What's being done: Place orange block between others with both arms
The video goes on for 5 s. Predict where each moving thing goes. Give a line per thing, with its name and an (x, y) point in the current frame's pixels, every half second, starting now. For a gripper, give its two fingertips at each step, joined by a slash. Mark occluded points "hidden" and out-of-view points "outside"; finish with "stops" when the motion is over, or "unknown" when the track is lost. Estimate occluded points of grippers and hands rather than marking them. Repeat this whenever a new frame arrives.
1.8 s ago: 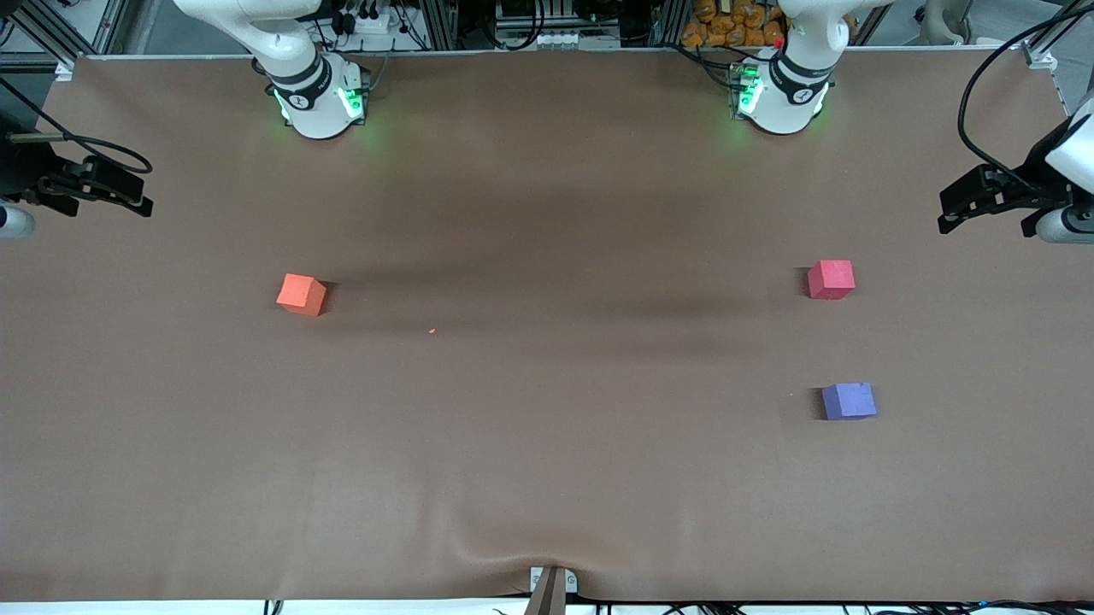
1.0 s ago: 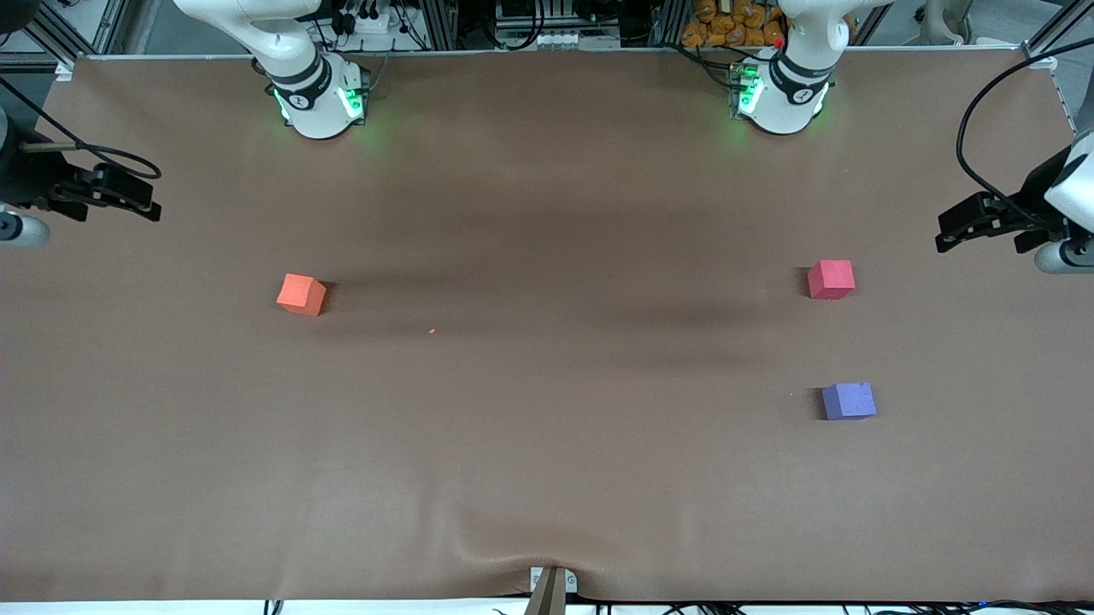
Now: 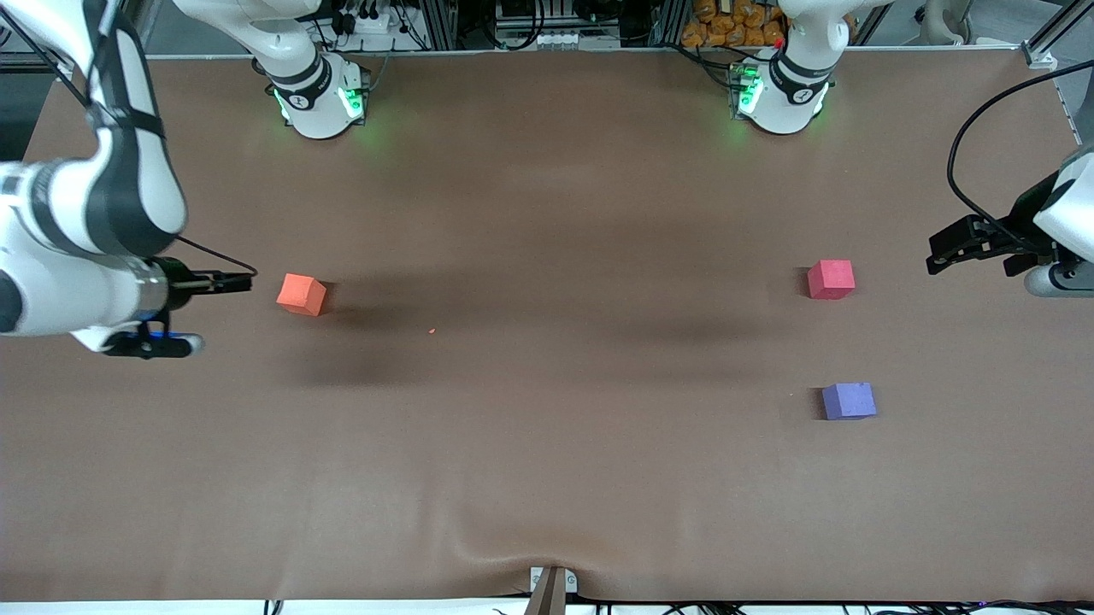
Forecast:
orange block: (301, 294) (301, 294) (301, 294) (301, 294) (301, 294) (319, 297) (377, 303) (440, 307) (515, 306) (533, 308) (537, 309)
robot's left gripper: (932, 269)/(1003, 270) (937, 269)/(1009, 270) (939, 269)/(1011, 269) (939, 269)/(1010, 269) (938, 269)/(1009, 270) (948, 269)/(1019, 269) (959, 267)/(1029, 265) (956, 267)/(1026, 266) (952, 267)/(1022, 266) (941, 267)/(1012, 268) (935, 268)/(1005, 269)
robot's right gripper: (196, 278)/(249, 279) (235, 274)/(281, 276) (252, 279)/(295, 281) (268, 280)/(309, 283) (279, 285)/(318, 291) (285, 294)/(307, 298) (294, 305)/(318, 304) (427, 299)/(451, 295) (505, 296)/(530, 295) (523, 302)/(552, 302) (494, 300)/(540, 302)

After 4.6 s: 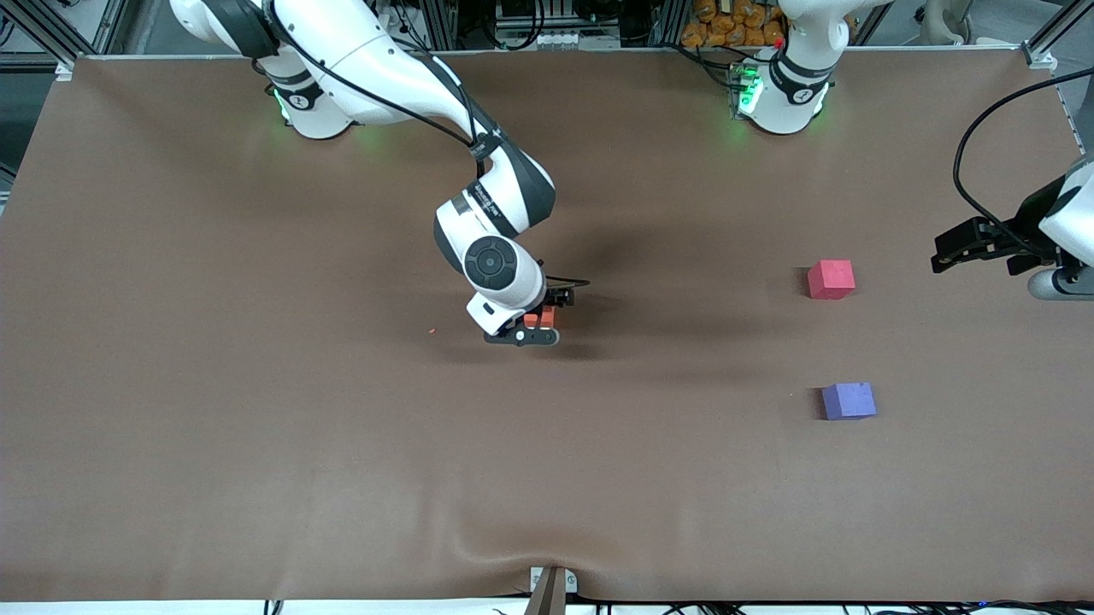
robot's left gripper: (937, 267)/(1007, 268) (935, 268)/(1005, 269) (925, 273)/(994, 275) (860, 310)/(920, 316) (701, 327)/(757, 329) (547, 334)/(595, 331) (512, 323)/(558, 323) (513, 317)/(557, 320) (511, 311)/(549, 314) (528, 313)/(551, 314) (642, 361)/(669, 357)
robot's right gripper: (521, 301)/(558, 302) (464, 302)/(512, 306) (301, 321)/(356, 326) (275, 325)/(332, 328) (268, 328)/(324, 330) (254, 332)/(311, 334) (185, 310)/(245, 310) (128, 251)/(197, 249) stops

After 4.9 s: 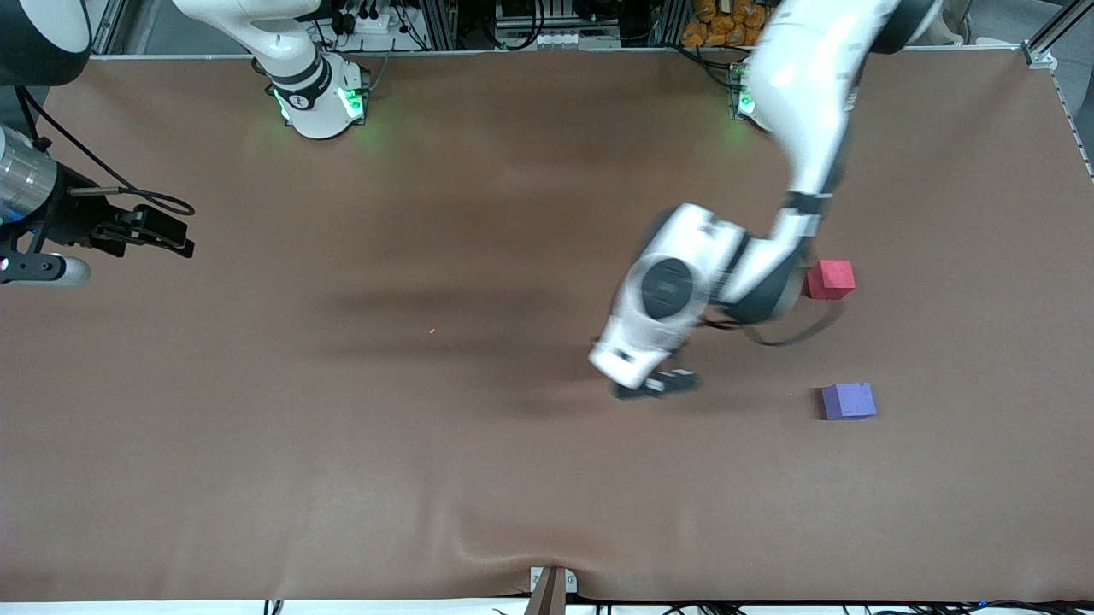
orange block: hidden (803, 354) (848, 343) (845, 346) stops
robot's left gripper: (623, 356)/(649, 352) (771, 366)/(799, 362) (842, 346)/(866, 345) (836, 350)/(860, 350) (831, 356)/(855, 355) (824, 358)/(868, 358) (856, 360)/(909, 360) (938, 308)/(1006, 311) (951, 247)/(1027, 248) (951, 219)/(1027, 217) (949, 216)/(1024, 214)
robot's right gripper: (127, 250)/(190, 250) (133, 252)/(195, 252) (135, 252)/(197, 251) (139, 244)/(201, 244) (136, 228)/(198, 228) stops

